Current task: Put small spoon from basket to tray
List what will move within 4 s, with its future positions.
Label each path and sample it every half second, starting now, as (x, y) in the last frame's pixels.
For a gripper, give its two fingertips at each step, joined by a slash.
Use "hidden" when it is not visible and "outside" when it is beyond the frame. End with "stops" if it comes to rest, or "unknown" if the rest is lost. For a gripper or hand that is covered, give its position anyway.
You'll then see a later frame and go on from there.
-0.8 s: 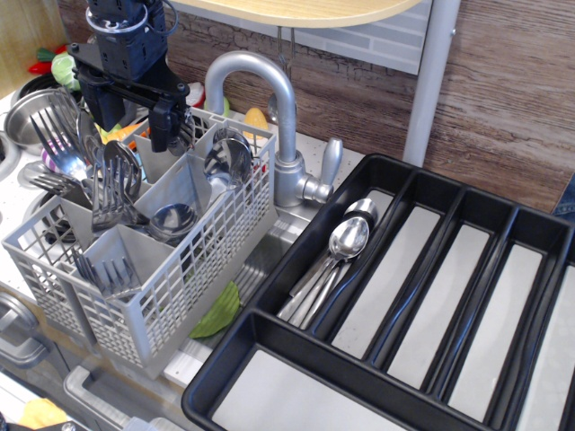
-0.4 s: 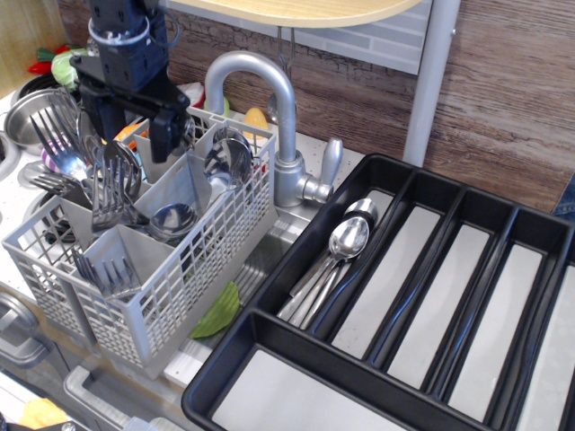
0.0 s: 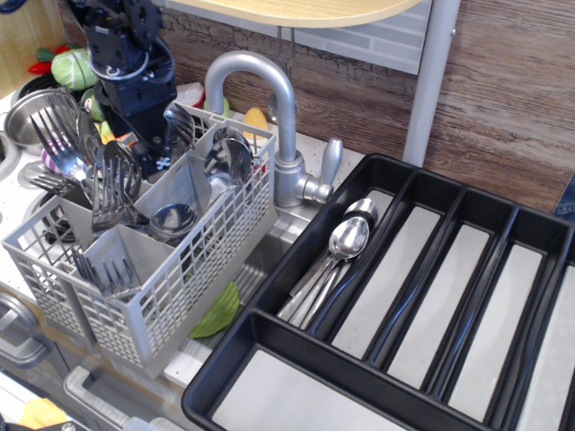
small metal spoon: (111, 186) (111, 186) (110, 190) (108, 199) (118, 160) (147, 66) (211, 51) (271, 89) (331, 127)
black robot gripper: (124, 148)/(151, 178) (110, 155)/(132, 181) (105, 165)/(120, 184) (113, 173)/(120, 183) (128, 117)/(134, 125) (146, 21)/(152, 30) outside outside (332, 69)/(337, 79)

